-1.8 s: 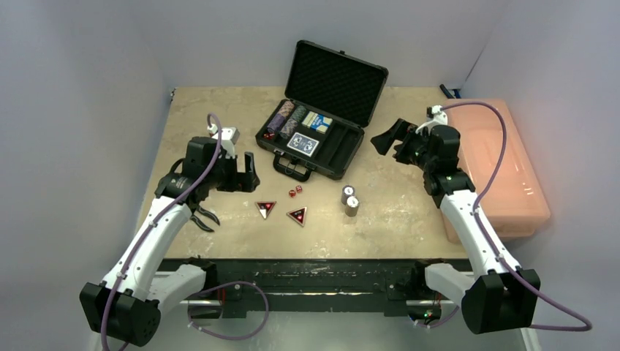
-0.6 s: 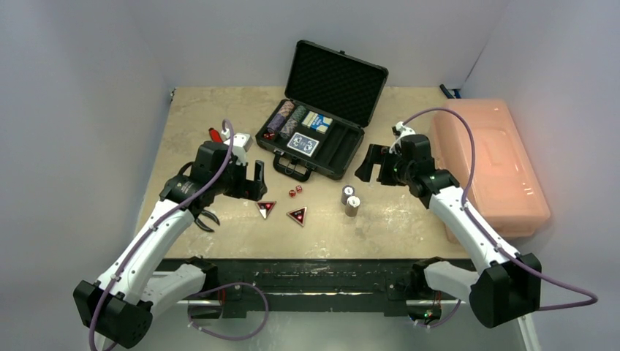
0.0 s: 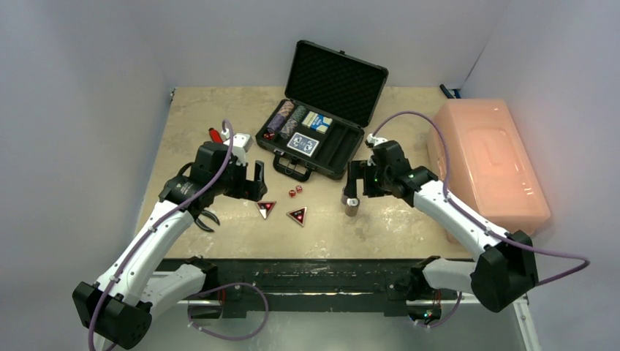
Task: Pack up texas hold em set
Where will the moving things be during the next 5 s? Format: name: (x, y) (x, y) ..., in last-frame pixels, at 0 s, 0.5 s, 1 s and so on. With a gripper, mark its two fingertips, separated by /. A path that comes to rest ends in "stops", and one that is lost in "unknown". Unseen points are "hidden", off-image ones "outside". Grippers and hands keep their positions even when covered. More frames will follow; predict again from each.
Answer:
brown poker chip stack: (352, 206) (352, 206) (352, 206) (352, 206) (351, 205) (344, 204) (326, 201) (306, 196) (299, 197) stops
robot's left gripper: (239, 183)/(266, 189) (239, 183)/(266, 190) (239, 182)/(266, 189) (238, 182)/(265, 189) (238, 182)/(266, 189) (238, 180)/(265, 187) (250, 173)/(274, 184) (268, 169)/(285, 187) (282, 180)/(292, 206) (288, 183)/(296, 207) (292, 182)/(300, 203)
robot's right gripper: (345, 192)/(371, 190) (340, 200)/(365, 195) (343, 203)/(363, 199) (346, 205)/(360, 201) (347, 205)/(358, 203) (340, 203)/(352, 200) (322, 198)/(333, 195) (305, 192)/(313, 189) (300, 191)/(306, 189) stops

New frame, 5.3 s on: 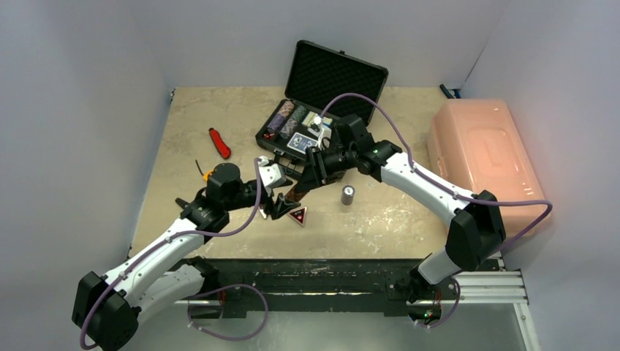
brown poker chip stack: (295, 193) (294, 193) (294, 192) (293, 194) (289, 187) (286, 181) (292, 172) (312, 153) (322, 146) (328, 143) (331, 138)
robot's left gripper: (293, 183)/(300, 203) (294, 185)/(301, 202) (296, 189)/(300, 199) (291, 194)/(296, 203) (285, 187)/(292, 194) (279, 179)/(288, 183) (290, 171)/(299, 175) (311, 153)/(320, 157) (322, 142)/(330, 146) (327, 142)/(335, 146) (330, 136)/(338, 140)
robot's right gripper: (296, 190)/(302, 188) (293, 191)/(299, 190) (293, 191)/(299, 190) (294, 178)/(314, 173) (326, 154)/(354, 152) (341, 148)/(372, 149) (353, 147)/(384, 149) (366, 147)/(398, 151) (370, 148)/(402, 152) (373, 149)/(405, 153) (376, 149)/(408, 154)

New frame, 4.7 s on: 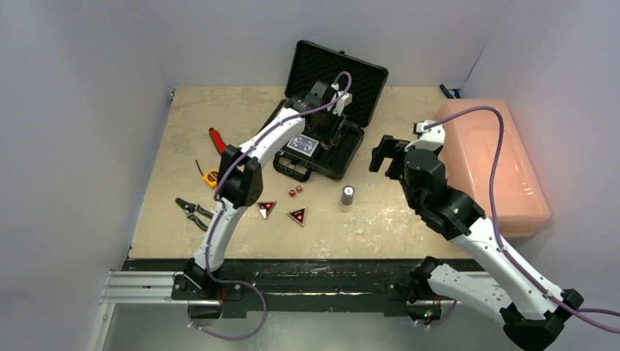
brown poker chip stack: (329, 141) (332, 135) stops
robot's left gripper: (329, 139)/(337, 143) (331, 134)/(339, 138) (332, 130)/(340, 134) (333, 130)/(341, 134) (332, 125)/(345, 131) (329, 124)/(341, 129) (331, 131)/(334, 132) (331, 142)/(334, 142) (334, 141)/(336, 142) (326, 144)/(337, 146) (301, 134)/(328, 138)
robot's right gripper: (375, 148)/(407, 153) (376, 150)/(409, 154) (378, 152)/(411, 155) (378, 152)/(411, 155) (379, 153)/(412, 156) (381, 153)/(414, 157) (384, 156)/(417, 160) (386, 157)/(419, 162) (386, 159)/(419, 163) (381, 161)/(414, 164) (372, 164)/(404, 166)

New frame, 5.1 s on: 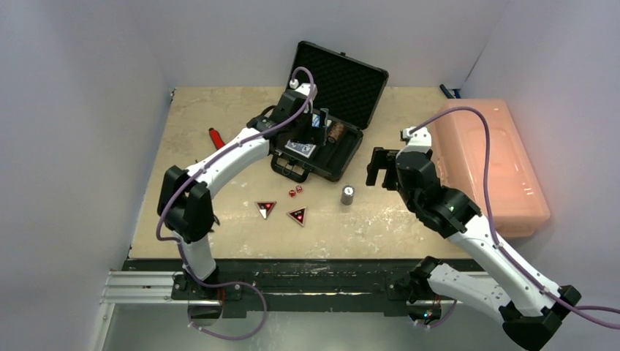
purple poker chip stack: (348, 195) (348, 195) (348, 195) (348, 195) (348, 195) (348, 195) (348, 195) (348, 195) (349, 195) (344, 190) (334, 186)
robot's left gripper: (298, 134)/(326, 138) (271, 141)/(300, 146) (244, 150)/(274, 161) (246, 160)/(274, 174) (248, 161)/(275, 175) (249, 161)/(275, 175) (250, 161)/(275, 176) (250, 161)/(275, 176) (251, 163)/(276, 177) (253, 163)/(277, 178) (259, 164)/(281, 182)
robot's right gripper: (369, 165)/(401, 166) (354, 173)/(384, 172) (341, 183)/(370, 182) (336, 192)/(362, 190) (337, 196)/(359, 194) (337, 193)/(357, 191) (340, 192)/(355, 191) (343, 192)/(354, 191) (344, 191)/(356, 190) (340, 187)/(352, 186) (330, 182)/(342, 180)

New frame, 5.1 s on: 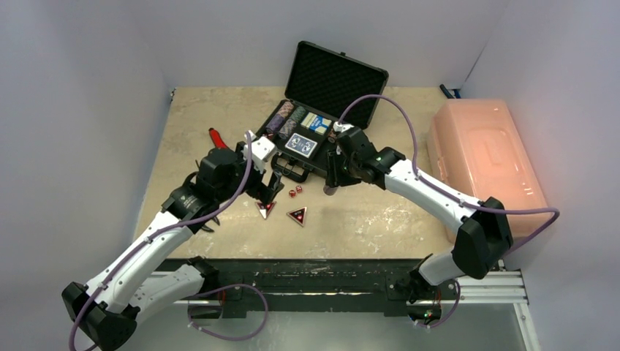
purple poker chip stack: (331, 185) (323, 185) (311, 187) (302, 187) (299, 187) (296, 187) (295, 188) (294, 189) (296, 191) (298, 188) (302, 179)
robot's left gripper: (262, 166)/(283, 185) (272, 174)/(288, 198) (282, 182)/(292, 210) (285, 179)/(295, 206) (289, 177)/(299, 201) (292, 177)/(301, 199) (294, 178)/(301, 197) (297, 183)/(301, 195) (298, 184)/(302, 196) (296, 191)/(301, 201) (295, 182)/(302, 190)
robot's right gripper: (328, 182)/(339, 180) (320, 182)/(331, 179) (311, 183)/(320, 179) (303, 182)/(310, 178) (300, 182)/(307, 178) (298, 183)/(305, 179) (298, 185)/(304, 180) (297, 186)/(303, 181) (294, 186)/(305, 178) (303, 166)/(324, 156) (323, 161)/(350, 156)

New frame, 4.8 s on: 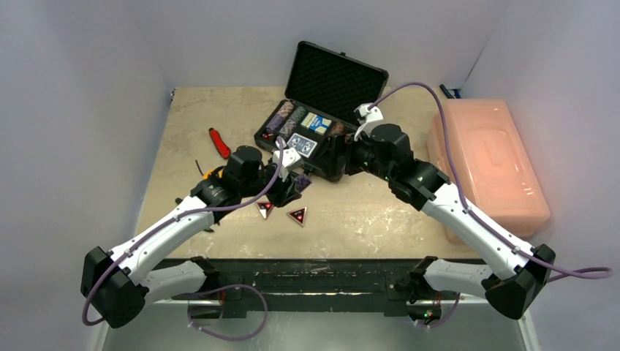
purple poker chip stack: (300, 184) (305, 172) (312, 161) (318, 154) (322, 151) (323, 149) stops
robot's left gripper: (295, 185)/(301, 194) (296, 174)/(305, 180) (304, 161)/(313, 166) (313, 155)/(322, 159) (316, 156)/(325, 160) (319, 151)/(328, 154) (320, 149)/(328, 153) (319, 148)/(328, 152) (318, 144)/(331, 149) (313, 153)/(317, 154) (315, 157)/(318, 158)
robot's right gripper: (316, 160)/(342, 153) (338, 156)/(367, 154) (353, 156)/(384, 155) (359, 157)/(390, 157) (362, 158)/(394, 159) stops

